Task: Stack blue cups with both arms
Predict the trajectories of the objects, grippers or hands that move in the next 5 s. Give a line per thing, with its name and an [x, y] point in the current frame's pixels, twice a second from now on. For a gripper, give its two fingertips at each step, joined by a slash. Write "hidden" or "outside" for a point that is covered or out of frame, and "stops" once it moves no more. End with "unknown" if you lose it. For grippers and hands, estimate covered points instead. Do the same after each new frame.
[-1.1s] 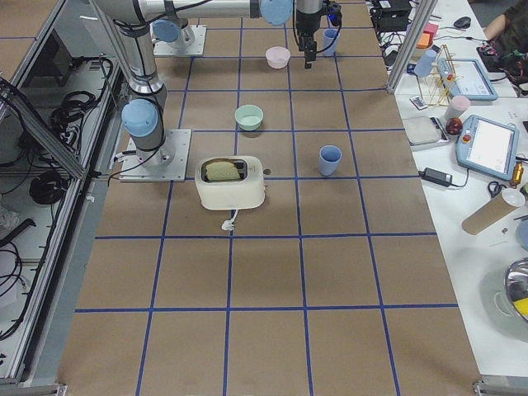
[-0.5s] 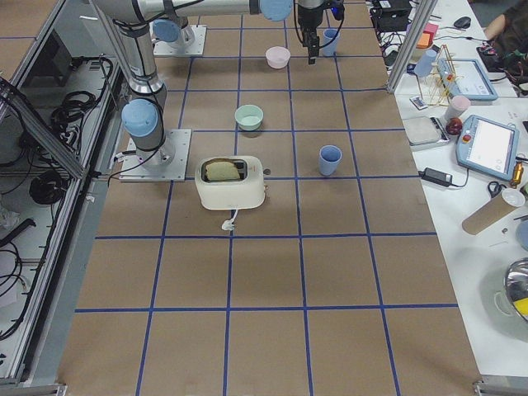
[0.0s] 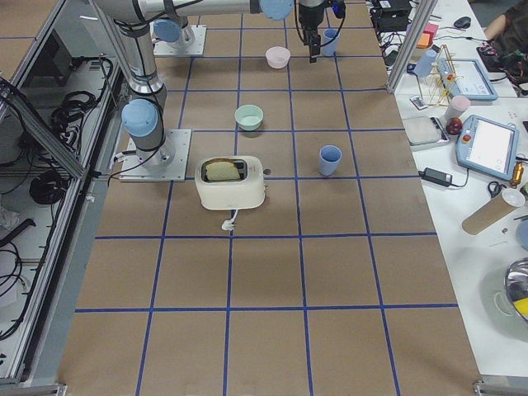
blue cup: [330, 160] [330, 160] [330, 160] [330, 160] [330, 160] [330, 160] [329, 160] [329, 146] [330, 125] [331, 105] [324, 79]
blue cup: [330, 42] hidden hidden hidden [330, 44] [331, 47] [323, 64] [318, 73] [315, 76] [313, 80] [312, 81]
right gripper: [313, 63]/[313, 58] [321, 75]/[321, 70] [330, 97]/[330, 92] [340, 135]/[340, 130] [342, 161]/[341, 155] [333, 170]/[333, 163] [329, 169]/[329, 164] [329, 153]/[329, 149] [331, 131]/[331, 127] [332, 109]/[332, 106] [325, 82]/[325, 79]
left gripper: outside outside outside outside [334, 45]/[334, 41] [333, 48]/[333, 45] [326, 65]/[326, 62] outside outside outside outside

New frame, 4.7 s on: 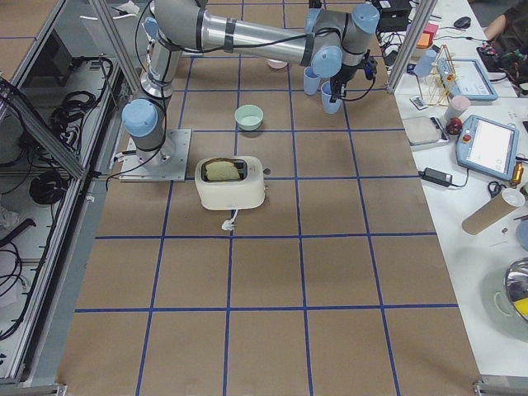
blue cup: [332, 98] [321, 70] [313, 62] [312, 64] [313, 68] [314, 73] stops
right gripper: [332, 102]/[332, 99] [321, 73]/[321, 70] [312, 63]/[312, 60] [311, 64]/[311, 61] [312, 67]/[312, 64] [314, 70]/[314, 67] [321, 74]/[321, 70] [324, 77]/[324, 71] [304, 74]/[304, 68] [306, 69]/[306, 64] [307, 64]/[307, 59]

